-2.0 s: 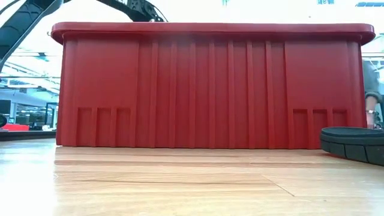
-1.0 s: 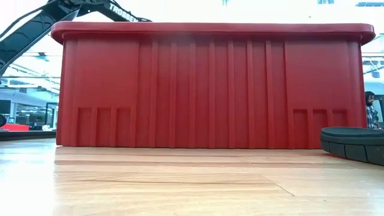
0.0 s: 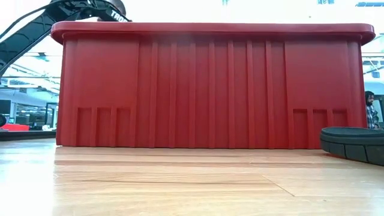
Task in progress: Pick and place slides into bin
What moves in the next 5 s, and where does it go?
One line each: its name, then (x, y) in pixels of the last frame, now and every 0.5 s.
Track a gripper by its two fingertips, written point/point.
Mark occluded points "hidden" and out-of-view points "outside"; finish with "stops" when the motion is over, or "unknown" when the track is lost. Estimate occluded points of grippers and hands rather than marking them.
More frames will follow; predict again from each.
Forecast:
left gripper: (153, 116)/(150, 118) (157, 115)/(146, 118) (164, 109)/(152, 112) (170, 84)/(158, 88) (167, 47)/(156, 53) (166, 23)/(157, 28) outside outside outside outside outside

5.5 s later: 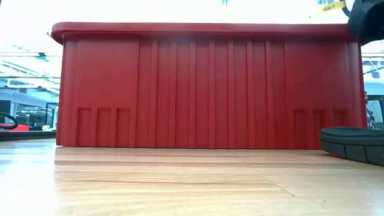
black slide sandal: (356, 145) (358, 131) (359, 118) (338, 75) (279, 14) (237, 3) (230, 11) (222, 14) hidden hidden hidden
right gripper: outside outside outside outside (327, 17)/(331, 19) outside (240, 28)/(246, 25) (230, 25)/(236, 25) (229, 38)/(235, 39) (229, 55)/(235, 56) (227, 69)/(233, 70)

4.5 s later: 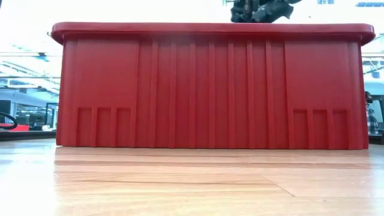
right gripper: (229, 55)/(235, 56) (227, 69)/(233, 70) (224, 82)/(230, 83) (221, 92)/(227, 93) (217, 89)/(223, 90) (213, 86)/(220, 87) (211, 84)/(218, 86) (206, 83)/(222, 85) (212, 84)/(232, 86) (219, 68)/(241, 70) (227, 40)/(249, 42)

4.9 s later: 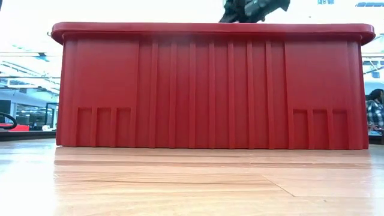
black slide sandal: hidden hidden hidden hidden hidden hidden (377, 139) (377, 139) (377, 139) (373, 100) (369, 56)
right gripper: (223, 45)/(247, 47) (252, 4)/(261, 10) outside outside outside outside outside outside outside outside outside

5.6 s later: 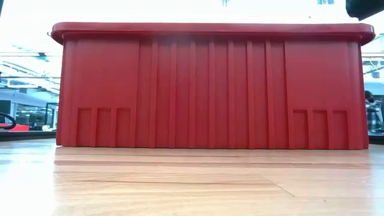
black slide sandal: (365, 6) hidden hidden (241, 20) hidden hidden hidden hidden hidden hidden hidden
right gripper: outside outside outside (237, 21)/(243, 24) (229, 64)/(235, 65) (220, 92)/(227, 93) (214, 102)/(220, 103) (208, 109)/(214, 110) (202, 109)/(209, 110) (197, 107)/(208, 108) (195, 107)/(213, 109)

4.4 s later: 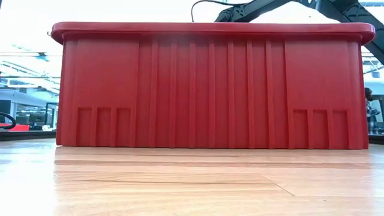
right gripper: (198, 107)/(207, 108) (194, 107)/(212, 109) (197, 108)/(216, 110) outside outside outside outside outside outside outside (296, 13)/(301, 11)

